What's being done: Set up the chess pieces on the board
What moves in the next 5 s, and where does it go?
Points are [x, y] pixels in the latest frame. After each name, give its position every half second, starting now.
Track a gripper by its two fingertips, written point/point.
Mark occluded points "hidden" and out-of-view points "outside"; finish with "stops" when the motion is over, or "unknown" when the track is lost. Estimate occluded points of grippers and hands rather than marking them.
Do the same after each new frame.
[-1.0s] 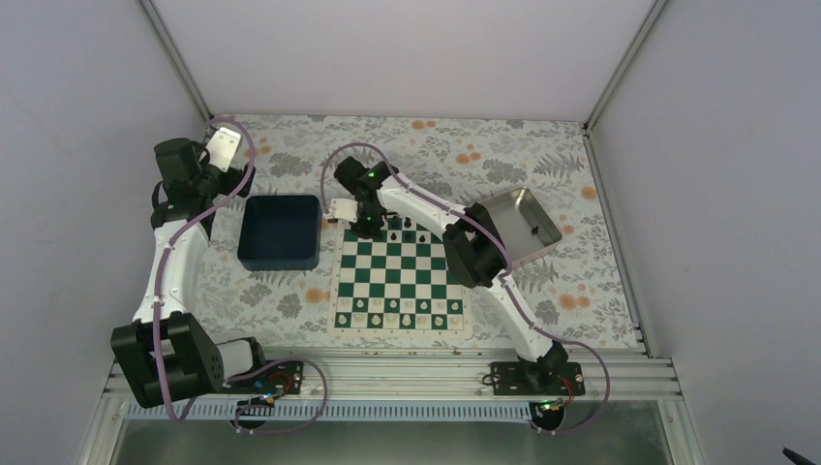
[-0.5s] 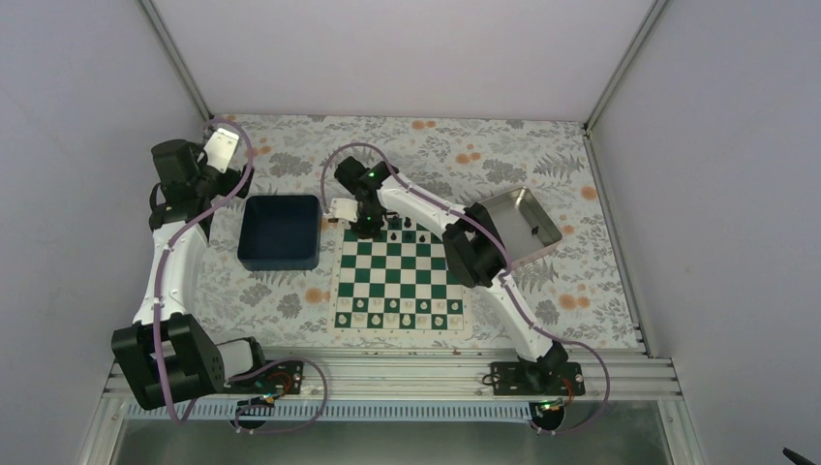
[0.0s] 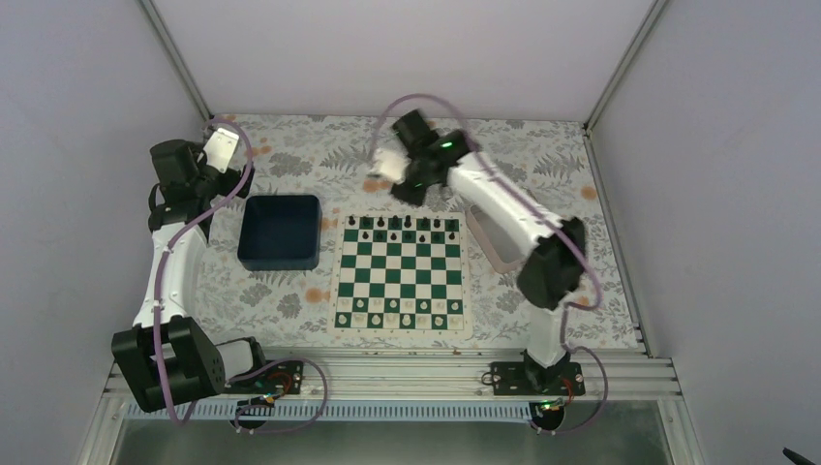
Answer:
robot's left gripper: [207, 145]/[250, 164] [208, 142]/[251, 160] [208, 141]/[251, 158] [208, 141]/[251, 158] [207, 141]/[251, 159] [208, 144]/[251, 161] [208, 153]/[251, 171] [210, 164]/[253, 181] [212, 168]/[255, 185] stops
robot's right gripper: [399, 195]/[405, 181] [523, 224]/[534, 214] [531, 229]/[542, 220] [532, 231]/[543, 223] [535, 231]/[538, 229] [501, 181]/[502, 180] [373, 200]/[373, 199] [350, 228]/[350, 226] [349, 236]/[349, 234] stops

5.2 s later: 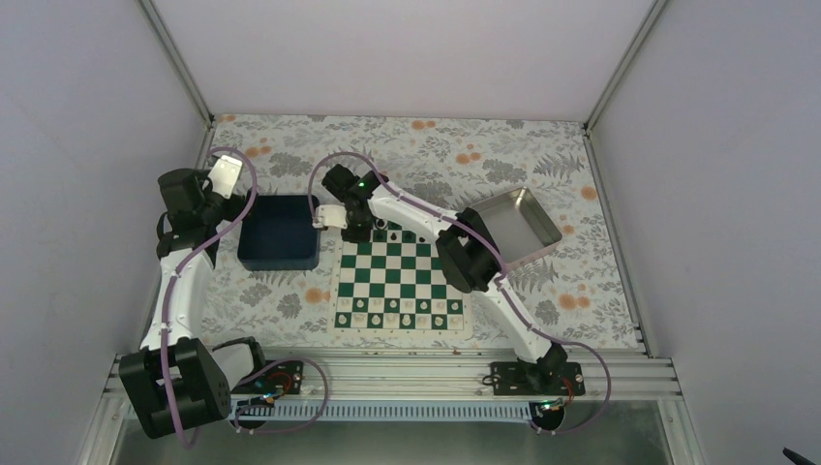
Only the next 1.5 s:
robot's right gripper: [352, 237]/[352, 233] [350, 234]/[351, 225] [389, 192]/[404, 148] [520, 151]/[565, 134]

